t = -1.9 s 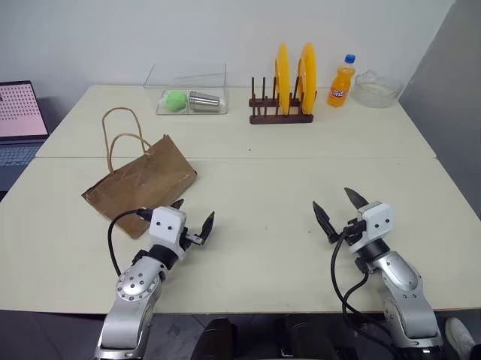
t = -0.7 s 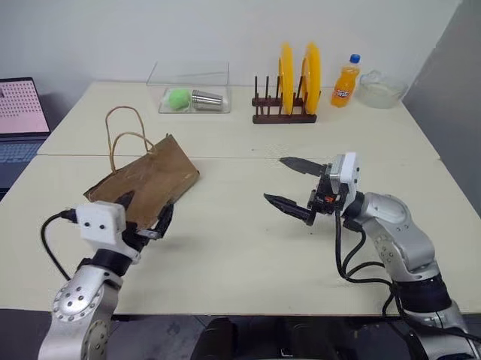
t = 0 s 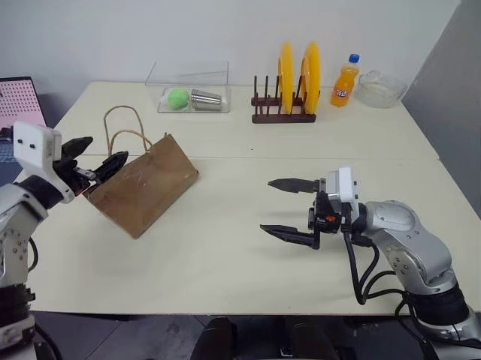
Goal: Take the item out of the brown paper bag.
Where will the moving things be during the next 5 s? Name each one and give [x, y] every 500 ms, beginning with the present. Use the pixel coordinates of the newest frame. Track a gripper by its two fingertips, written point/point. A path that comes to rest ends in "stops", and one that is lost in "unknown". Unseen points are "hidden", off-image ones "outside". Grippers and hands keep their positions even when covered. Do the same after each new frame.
brown paper bag: [141, 182] [140, 182] [140, 180] [150, 146] [200, 141] [231, 135] [242, 134] [240, 142] [232, 149] [225, 152] [223, 152]
left gripper: [92, 138]/[128, 152] [110, 126]/[135, 138] [128, 122]/[135, 126] [156, 70]/[159, 74] [211, 64]/[214, 67] [248, 54]/[251, 57] [262, 58]/[265, 61] [259, 75]/[262, 79] [243, 83]/[253, 96] [212, 86]/[230, 111] [174, 125]/[196, 145]
right gripper: [260, 226]/[268, 183] [264, 223]/[274, 182] [265, 225]/[276, 183] [274, 224]/[286, 184] [289, 221]/[308, 186] [299, 220]/[321, 189] [302, 220]/[326, 191] [302, 218]/[326, 188] [299, 215]/[323, 185] [292, 206]/[315, 176] [282, 163]/[302, 139]

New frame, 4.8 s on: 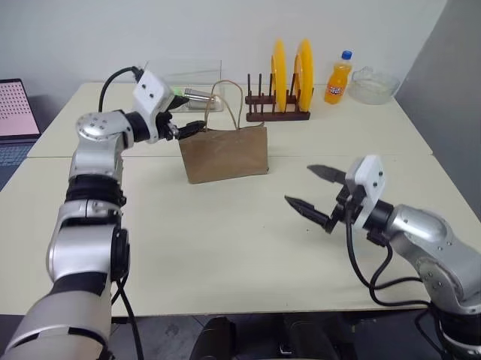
brown paper bag: [223, 152] [223, 152] [223, 152] [223, 154] [225, 178] [228, 193] [231, 192] [234, 192] [234, 192] [234, 184] [234, 171]
left gripper: [189, 99]/[206, 124] [168, 152]/[194, 170] [190, 175]/[217, 195] [194, 192]/[220, 216] [198, 207]/[221, 234] [211, 212]/[225, 242] [226, 212]/[229, 244] [241, 212]/[234, 246] [251, 225]/[244, 245] [251, 212]/[250, 218] [250, 175]/[252, 179]
right gripper: [285, 196]/[307, 166] [277, 133]/[291, 116] [262, 128]/[268, 115] [248, 139]/[252, 128] [245, 159]/[247, 153] [254, 188]/[257, 179] [269, 218]/[275, 201] [285, 248]/[293, 223] [290, 251]/[300, 225] [273, 245]/[280, 219] [246, 237]/[245, 209]

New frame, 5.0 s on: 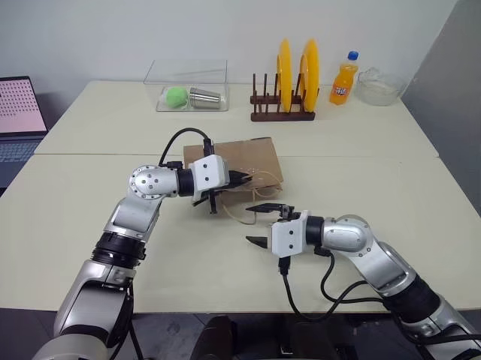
brown paper bag: [234, 171] [235, 173] [236, 175] [231, 173] [233, 169] [233, 171] [232, 172] [231, 171] [229, 173] [227, 177] [227, 180]
cola bottle with red cap: hidden hidden [237, 177] [233, 177] [231, 176] [229, 176] [229, 177] [229, 177] [223, 181] [208, 192] [255, 159]
left gripper: [250, 175]/[252, 179] [247, 156]/[248, 160] [242, 132]/[244, 135] [238, 113]/[240, 117] [241, 119]/[242, 123] [242, 119]/[243, 123] [242, 117]/[243, 121] [242, 116]/[244, 120] [239, 116]/[241, 120] [231, 118]/[232, 122] [231, 119]/[233, 123]
right gripper: [246, 237]/[245, 209] [246, 238]/[246, 222] [248, 241]/[247, 237] [253, 246]/[252, 237] [252, 226]/[252, 202] [232, 189]/[234, 159] [224, 190]/[223, 165] [224, 190]/[223, 167] [222, 193]/[219, 169] [215, 205]/[210, 172] [258, 178]/[258, 140]

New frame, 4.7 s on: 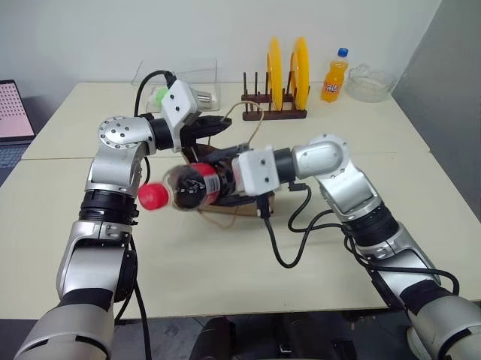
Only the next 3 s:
cola bottle with red cap: [197, 185] [294, 142] [338, 155] [340, 175] stops
left gripper: [231, 119]/[232, 122] [232, 120]/[233, 123] [234, 122]/[236, 125] [236, 122]/[238, 125] [230, 118]/[235, 129] [207, 111]/[221, 133] [168, 114]/[194, 141]
right gripper: [207, 202]/[198, 160] [291, 162]/[298, 127] [338, 171]/[344, 144] [349, 188]/[349, 159] [323, 189]/[333, 154] [288, 188]/[312, 152] [283, 183]/[310, 152]

